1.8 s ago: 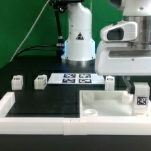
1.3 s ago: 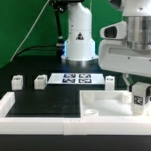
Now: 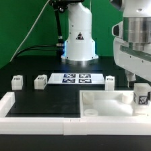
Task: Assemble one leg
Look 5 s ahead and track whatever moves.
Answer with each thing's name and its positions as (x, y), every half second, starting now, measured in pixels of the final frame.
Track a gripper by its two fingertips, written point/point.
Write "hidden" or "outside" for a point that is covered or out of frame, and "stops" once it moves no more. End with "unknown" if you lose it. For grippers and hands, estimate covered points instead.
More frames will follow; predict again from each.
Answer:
gripper: (135, 89)/(150, 98) (132, 90)/outside (129, 93)/outside (136, 93)/(149, 93) (136, 92)/(149, 95) (138, 92)/(145, 96) (138, 91)/(146, 98) (133, 89)/outside (126, 92)/outside (125, 95)/outside (132, 94)/(145, 94)

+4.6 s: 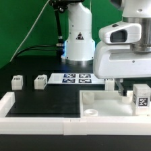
gripper: (127, 95)/(150, 93) (132, 94)/(145, 94) (135, 92)/(146, 96) (138, 91)/(142, 96) (134, 88)/(147, 98) (127, 89)/outside (122, 92)/outside (127, 93)/(145, 93) (129, 92)/(143, 94) (136, 91)/(146, 95) (140, 90)/(148, 96)

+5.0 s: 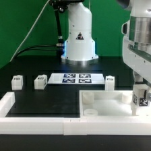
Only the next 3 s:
white table leg with markers: (141, 100) (141, 100) (141, 100) (140, 100) (138, 100) (128, 99) (121, 98)
white square tabletop: (116, 105) (116, 105) (115, 105) (115, 105) (113, 104) (105, 101) (99, 100)
gripper: (140, 90)/(148, 96) (133, 89)/outside (130, 91)/outside (128, 93)/outside (134, 93)/(146, 94) (129, 91)/(142, 95) (116, 89)/(126, 95)

